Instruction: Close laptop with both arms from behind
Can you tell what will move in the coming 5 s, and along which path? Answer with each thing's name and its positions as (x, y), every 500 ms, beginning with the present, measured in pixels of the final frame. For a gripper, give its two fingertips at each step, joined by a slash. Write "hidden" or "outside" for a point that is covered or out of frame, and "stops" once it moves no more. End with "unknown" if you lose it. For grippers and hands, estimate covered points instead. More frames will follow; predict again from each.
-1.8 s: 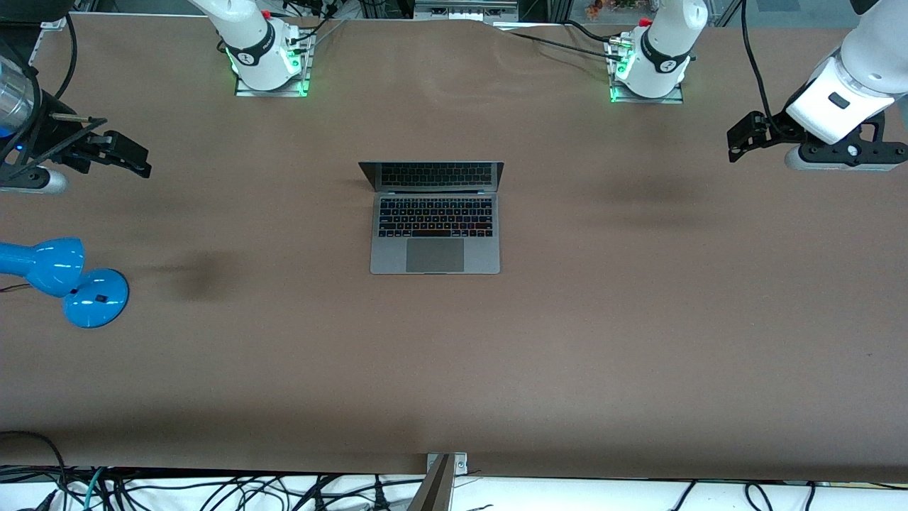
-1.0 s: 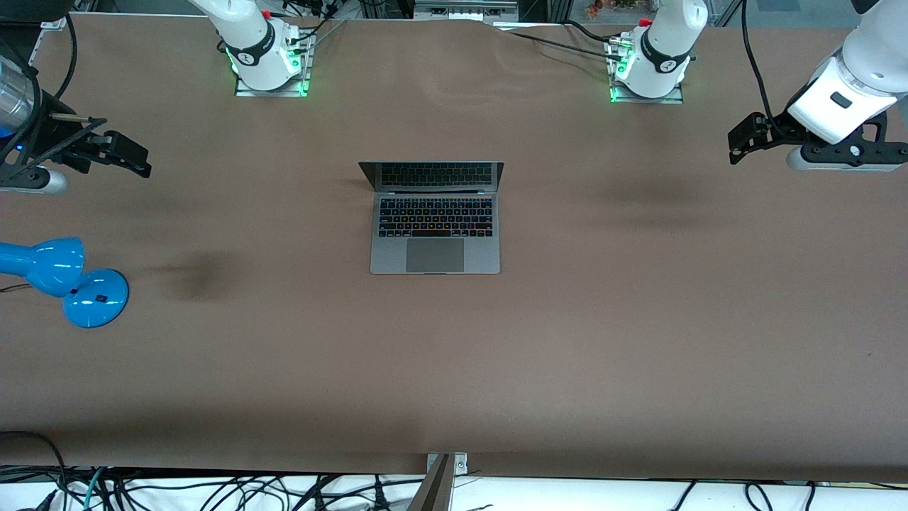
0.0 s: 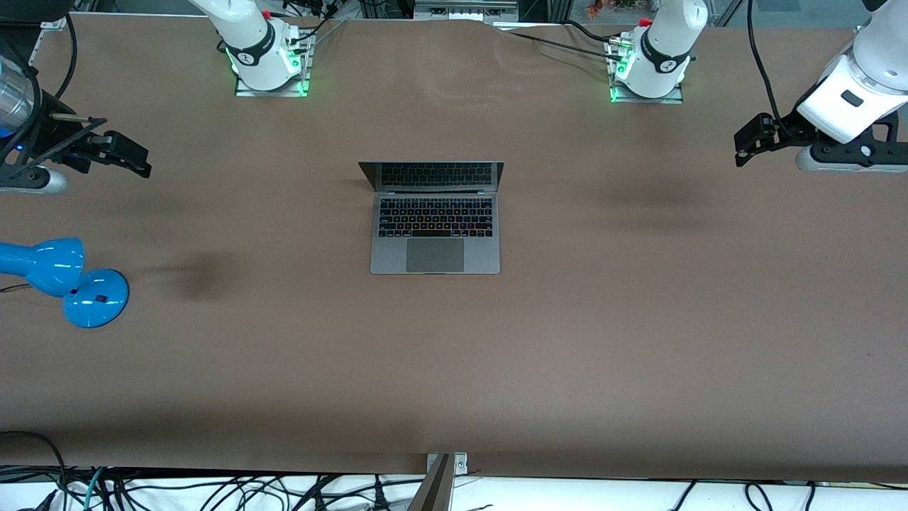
robot's left gripper: (739, 162)/(797, 163) (723, 157)/(777, 160) (670, 160)/(721, 160) (612, 144)/(663, 142) (575, 128)/(625, 123) (519, 116)/(565, 109) (497, 134)/(539, 127) (482, 124)/(502, 119) (481, 134)/(482, 134) (481, 151)/(482, 150) (483, 177)/(483, 177)
robot's right gripper: (90, 168)/(146, 172) (90, 168)/(146, 172) (90, 168)/(146, 172) (100, 164)/(155, 168) (183, 148)/(235, 143) (308, 138)/(354, 135) (373, 119)/(399, 117) (393, 124)/(393, 124) (394, 141)/(395, 141) (390, 165)/(390, 165) (389, 183)/(389, 182)

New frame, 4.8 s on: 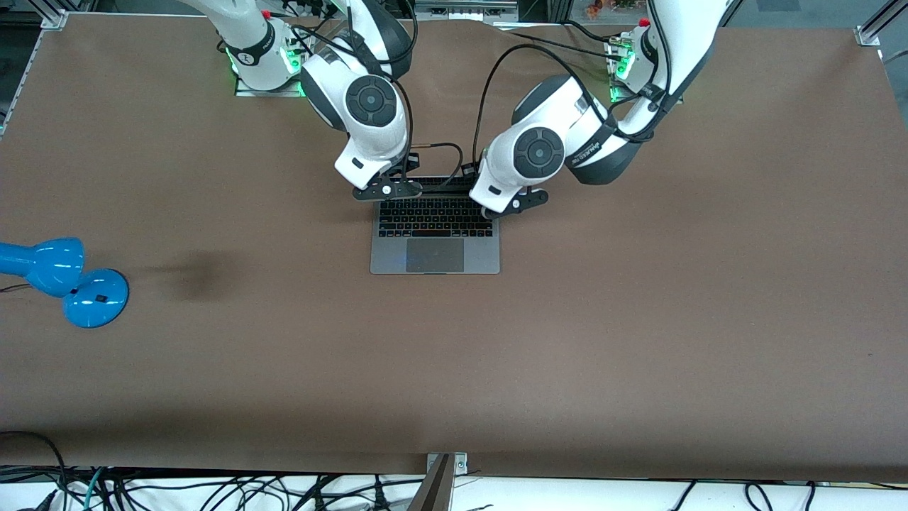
robot's left gripper: (483, 165)/(483, 165) (484, 189)/(485, 189) (489, 208)/(490, 208) (491, 227)/(492, 227) (489, 240)/(489, 240) (486, 246)/(487, 246) (485, 248)/(488, 247) (477, 259)/(501, 248) (485, 243)/(522, 229) (538, 221)/(582, 207) (613, 207)/(662, 195)
robot's right gripper: (389, 175)/(389, 175) (389, 194)/(390, 193) (391, 214)/(392, 214) (390, 230)/(390, 230) (392, 242)/(392, 242) (392, 248)/(392, 248) (390, 257)/(397, 256) (349, 265)/(385, 267) (294, 262)/(336, 266) (221, 257)/(268, 258) (128, 199)/(183, 204)

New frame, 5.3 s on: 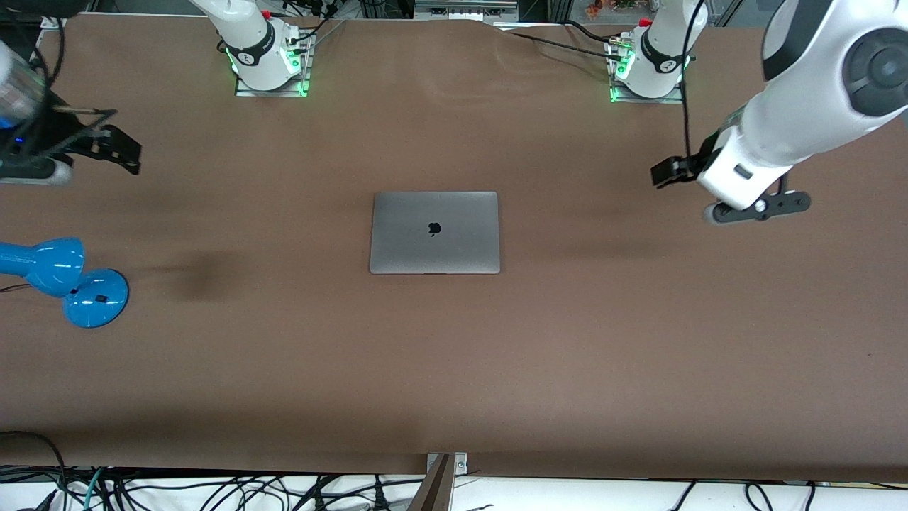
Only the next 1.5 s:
robot's left gripper: (657, 183)/(710, 175) (697, 143)/(749, 140) (725, 129)/(777, 127) (712, 152)/(766, 152)
robot's right gripper: (76, 167)/(137, 170) (40, 153)/(103, 158) (55, 156)/(114, 160) (60, 159)/(118, 162)

